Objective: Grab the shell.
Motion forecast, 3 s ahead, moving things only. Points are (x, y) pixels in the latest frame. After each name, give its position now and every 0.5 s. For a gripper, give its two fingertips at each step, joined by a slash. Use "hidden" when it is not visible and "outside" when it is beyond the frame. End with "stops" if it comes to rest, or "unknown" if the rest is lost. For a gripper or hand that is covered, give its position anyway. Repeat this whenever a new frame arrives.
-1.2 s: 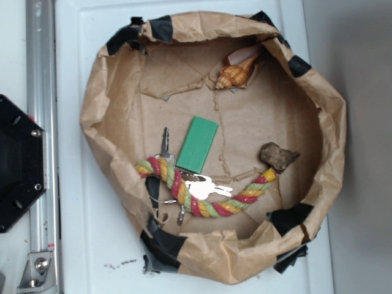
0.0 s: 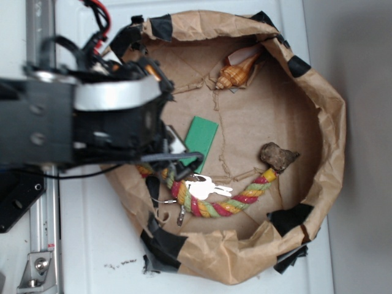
orange spiral seashell: (238, 70) (238, 70) (238, 70) hidden hidden hidden (212, 76)
black robot gripper: (156, 78)/(146, 126) (207, 76)/(193, 120) (228, 58)/(215, 101) (241, 48)/(228, 89) (239, 51)/(228, 84) (231, 57)/(222, 83) (222, 61)/(214, 88)

